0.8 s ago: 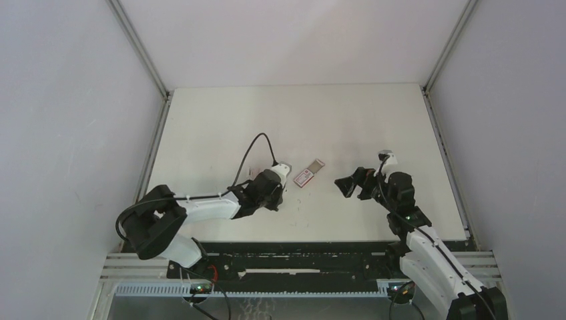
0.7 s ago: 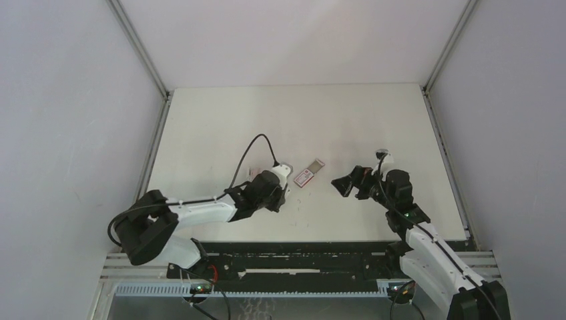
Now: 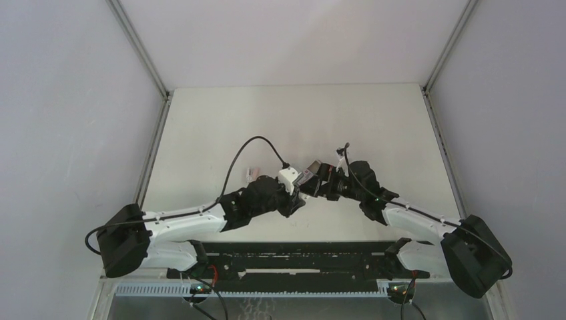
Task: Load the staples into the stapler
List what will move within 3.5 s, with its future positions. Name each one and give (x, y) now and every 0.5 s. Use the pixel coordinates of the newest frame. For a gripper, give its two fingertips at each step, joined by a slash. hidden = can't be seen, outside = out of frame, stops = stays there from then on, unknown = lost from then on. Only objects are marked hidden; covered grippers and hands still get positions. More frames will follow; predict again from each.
small white stapler: (302, 194) (302, 193) (304, 191) hidden hidden hidden (264, 179) (264, 179)
robot's left gripper: (301, 198)/(304, 201) (300, 196)/(304, 199) (300, 195)/(304, 199) (257, 183)/(262, 184) (261, 182)/(265, 183) (255, 174)/(274, 177) (168, 164)/(185, 149) (162, 175)/(181, 160)
robot's right gripper: (297, 189)/(312, 191) (300, 187)/(303, 188) (306, 177)/(319, 178) (330, 173)/(347, 175) (332, 176)/(350, 178) (332, 173)/(351, 175) (379, 146)/(401, 154) (383, 162)/(406, 169)

